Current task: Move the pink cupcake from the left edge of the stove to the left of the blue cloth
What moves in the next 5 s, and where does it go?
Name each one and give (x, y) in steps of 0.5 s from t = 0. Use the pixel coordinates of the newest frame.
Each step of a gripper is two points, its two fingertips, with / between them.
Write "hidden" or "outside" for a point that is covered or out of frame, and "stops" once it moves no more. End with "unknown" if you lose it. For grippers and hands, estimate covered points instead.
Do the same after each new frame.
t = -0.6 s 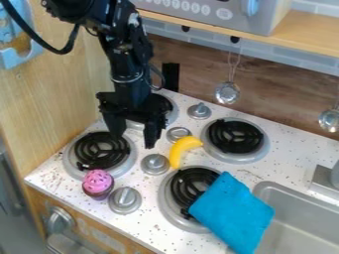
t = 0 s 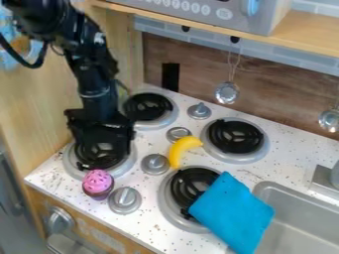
pink cupcake: (98, 185) (99, 184) (100, 183) (104, 184) (118, 193) (136, 205) (146, 212) (156, 220) (144, 205) (135, 200) (134, 204)
black robot gripper: (86, 153)/(119, 161) (86, 164)/(117, 172) (85, 175)/(115, 184) (87, 186)/(115, 195) (99, 197)/(127, 207) (117, 207)/(145, 222) (126, 215)/(152, 231) (134, 223)/(160, 241) (122, 206)/(147, 223) (113, 201)/(138, 215) (111, 208)/(136, 218)

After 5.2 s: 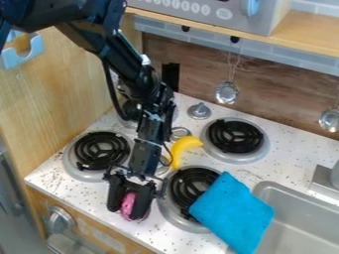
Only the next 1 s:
pink cupcake: (135, 206) (141, 206) (148, 206)

